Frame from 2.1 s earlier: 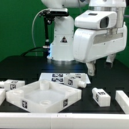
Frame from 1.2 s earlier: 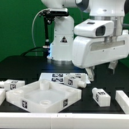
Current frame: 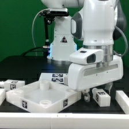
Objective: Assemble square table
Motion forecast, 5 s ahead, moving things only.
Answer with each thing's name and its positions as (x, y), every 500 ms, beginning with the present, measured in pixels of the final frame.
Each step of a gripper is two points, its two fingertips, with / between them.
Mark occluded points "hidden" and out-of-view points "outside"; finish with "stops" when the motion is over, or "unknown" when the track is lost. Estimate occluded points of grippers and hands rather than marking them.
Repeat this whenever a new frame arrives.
white table leg: (101, 97) (100, 97) (102, 86) (104, 78) (106, 77) (106, 77) (103, 81) (103, 82) stops
gripper: (90, 101)/(104, 96) (94, 99)/(100, 97) (98, 80)/(105, 79) (99, 80)/(106, 79) (103, 78)/(110, 77) (102, 78)/(109, 77) (99, 83)/(106, 82) (99, 83)/(106, 83) (92, 79)/(108, 77) (87, 73)/(103, 71) (71, 80)/(86, 78)

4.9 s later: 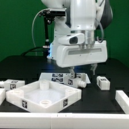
white square tabletop: (44, 97) (44, 97) (44, 97) (44, 97) (44, 97) (41, 98) (43, 98) stops
white table leg: (74, 82) (74, 82) (69, 81) (63, 78) (53, 79) (41, 79) (38, 79) stops
white table leg: (13, 85) (13, 85) (13, 85) (13, 85) (13, 85) (13, 85) (8, 85) stops
gripper: (74, 78)/(89, 76) (67, 85)/(82, 82) (68, 84)/(74, 83) (59, 80)/(66, 79) (51, 81)/(57, 80) (35, 81)/(41, 80) (33, 81)/(43, 79) (39, 76)/(55, 73) (41, 75)/(59, 72) (25, 79)/(45, 75) (21, 86)/(41, 81)

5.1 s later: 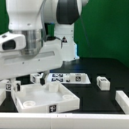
white square tabletop: (43, 98) (43, 98) (49, 97) (62, 98) (79, 100) (96, 102) stops
gripper: (18, 91)/(39, 85) (10, 103)/(31, 97) (14, 102)/(26, 98) (40, 102)/(42, 101) (52, 103)/(54, 103) (66, 103)/(67, 103) (62, 103)/(70, 103) (67, 83)/(90, 83) (73, 81)/(95, 81) (98, 73)/(119, 74) (97, 75)/(117, 75)

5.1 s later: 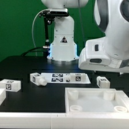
white table leg: (103, 83) (103, 83) (103, 83) (103, 83) (103, 83) (104, 79) (109, 67) (113, 67) (116, 70) (123, 74) (122, 80)
gripper: (97, 73)/(116, 74) (99, 76)/(118, 76) (99, 76)/(118, 76) (98, 83)/(115, 83) (96, 83)/(113, 84) (101, 81)/(108, 81) (106, 66)/(114, 66) (109, 67)/(118, 66) (111, 70)/(121, 69) (119, 72)/outside (114, 77)/(124, 76)

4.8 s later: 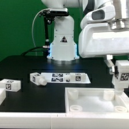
white table leg: (122, 77) (123, 86) (123, 91) (123, 95) (122, 95) stops
gripper: (116, 73)/(127, 73) (115, 83)/(126, 82) (118, 88)/(128, 87) (118, 92)/(128, 91) (116, 91)/(126, 91) (115, 92)/(125, 91) (110, 89)/outside (115, 92)/outside (108, 91)/outside (114, 90)/(125, 89) (118, 89)/(128, 91)

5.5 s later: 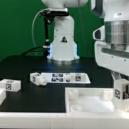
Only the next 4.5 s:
gripper: (120, 88)/(128, 92) (114, 87)/outside (112, 91)/outside (117, 90)/outside (118, 88)/outside (118, 88)/(125, 91) (112, 88)/outside (109, 89)/outside (114, 89)/outside (116, 88)/(127, 91)

